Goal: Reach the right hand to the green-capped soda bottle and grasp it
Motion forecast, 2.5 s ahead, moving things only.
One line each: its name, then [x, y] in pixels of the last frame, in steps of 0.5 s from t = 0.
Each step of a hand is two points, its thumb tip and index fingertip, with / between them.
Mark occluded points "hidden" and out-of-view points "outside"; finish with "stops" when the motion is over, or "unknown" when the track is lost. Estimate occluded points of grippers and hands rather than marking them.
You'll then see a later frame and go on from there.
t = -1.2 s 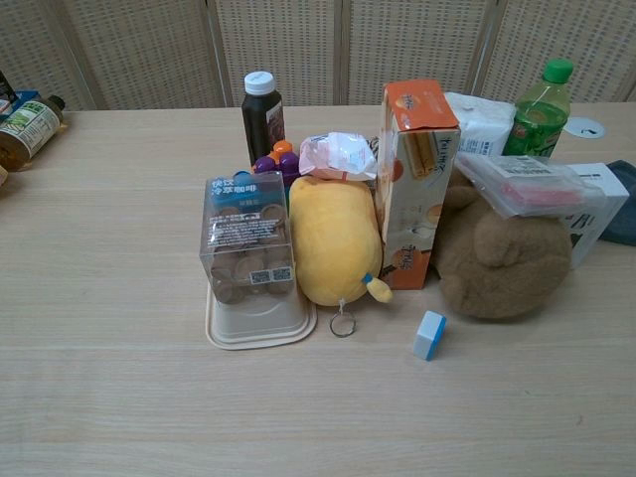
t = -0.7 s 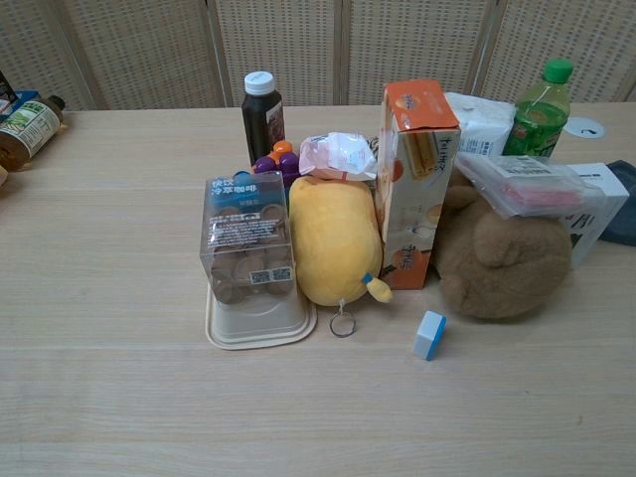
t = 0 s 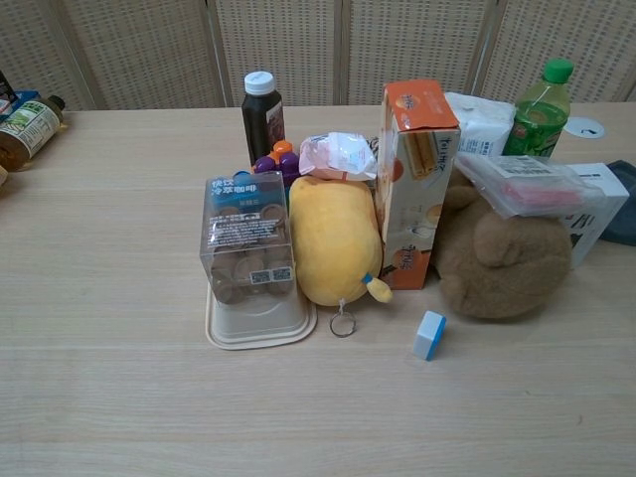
green-capped soda bottle: [532, 132] [532, 132] [532, 132] [532, 132] [538, 135] [544, 102]
right robot hand: outside [581, 105]/[593, 29] [542, 111]/[567, 50] [512, 125]/[534, 75] [512, 119]/[535, 90] [523, 80]/[547, 50]

